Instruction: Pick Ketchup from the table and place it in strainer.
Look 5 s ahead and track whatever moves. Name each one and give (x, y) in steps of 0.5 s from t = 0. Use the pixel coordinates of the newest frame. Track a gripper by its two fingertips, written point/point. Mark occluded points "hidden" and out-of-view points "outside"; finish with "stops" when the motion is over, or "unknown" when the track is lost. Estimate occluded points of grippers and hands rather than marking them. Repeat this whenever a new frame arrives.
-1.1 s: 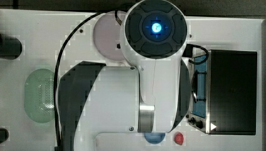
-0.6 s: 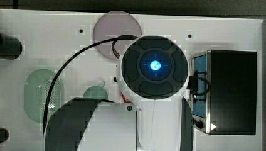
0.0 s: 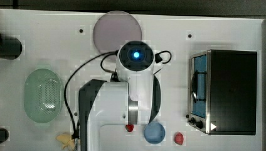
red ketchup bottle: hidden (127, 86) (127, 86) (128, 86) (130, 86) hidden hidden (85, 80) (51, 90) (42, 93) (47, 96)
gripper: (143, 87)/(121, 82) (142, 83)/(122, 84) (138, 84)/(120, 87) (137, 93)/(120, 95) (136, 93)/(124, 94) (138, 91)/(125, 92) (131, 80)/(114, 82) (86, 90)/(69, 93) (48, 100)/(32, 101) (44, 104)/(25, 104) (52, 101)/(31, 98)

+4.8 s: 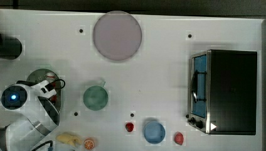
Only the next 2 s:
gripper: (52, 105)/(32, 102) (53, 87)/(30, 83) (91, 70)/(67, 56) (152, 84)/(133, 61) (166, 89)/(148, 64)

